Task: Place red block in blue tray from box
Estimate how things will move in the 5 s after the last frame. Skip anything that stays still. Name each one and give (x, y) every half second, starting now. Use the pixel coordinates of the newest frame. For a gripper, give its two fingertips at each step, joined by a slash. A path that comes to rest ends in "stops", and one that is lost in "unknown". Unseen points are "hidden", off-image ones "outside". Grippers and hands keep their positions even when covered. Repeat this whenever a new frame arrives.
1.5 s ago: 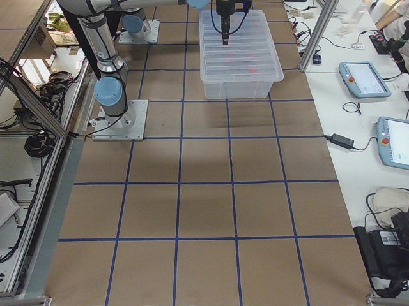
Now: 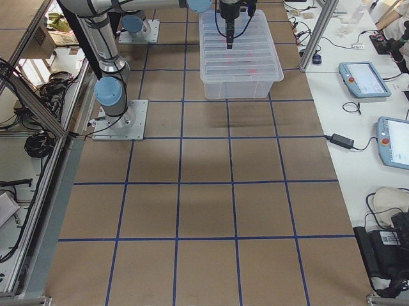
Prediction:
clear plastic box lid: (238, 44) (238, 44) (238, 44) (238, 46) (238, 49) (240, 58) (241, 66) (241, 73) stops
robot's left gripper: outside outside outside outside outside outside outside outside/(225, 8) (227, 11)/(224, 18) (227, 19)/(223, 25) (228, 26)/(224, 32)
robot's right gripper: (230, 35)/(230, 48) (237, 40)/(237, 53) (246, 60)/(249, 73) (246, 76)/(250, 89) (246, 85)/(250, 98) (247, 95)/(252, 109) (247, 107)/(252, 122) (246, 117)/(250, 133) (246, 118)/(250, 135) (250, 108)/(254, 124) (242, 85)/(246, 102)

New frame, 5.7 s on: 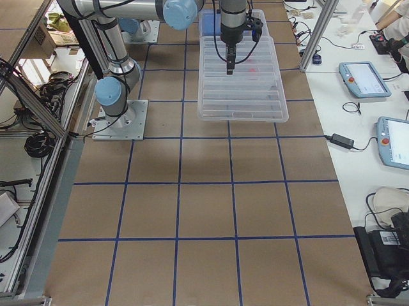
robot's left gripper: (229, 32)/(225, 39) (230, 36)/(225, 43) (228, 40)/(224, 45) (229, 39)/(228, 41) (233, 21)/(232, 24) outside outside (227, 5)/(227, 7) (226, 12)/(226, 14) (224, 15)/(224, 17) (223, 16)/(223, 18)
robot's right gripper: (230, 59)/(230, 75) (228, 40)/(227, 54) (228, 37)/(226, 51) (228, 37)/(226, 51) (228, 37)/(226, 51) (228, 37)/(226, 51) (228, 38)/(226, 51) (228, 39)/(228, 53) (234, 60)/(234, 75) (239, 93)/(243, 110) (244, 120)/(248, 137)

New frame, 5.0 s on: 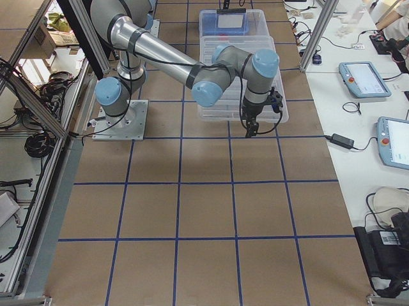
clear plastic box lid: (240, 76) (240, 75) (240, 73) (240, 64) (239, 54) (238, 45) stops
robot's left gripper: (223, 16)/(223, 18) (223, 17)/(223, 19) (224, 14)/(224, 18) (227, 3)/(227, 9) outside outside outside outside outside outside outside
robot's right gripper: (244, 120)/(248, 137) (243, 126)/(246, 143) (244, 120)/(247, 138) (247, 107)/(250, 124) (248, 93)/(250, 108) (248, 77)/(250, 91) (250, 71)/(252, 85) (244, 46)/(246, 59) (227, 36)/(228, 49) stops

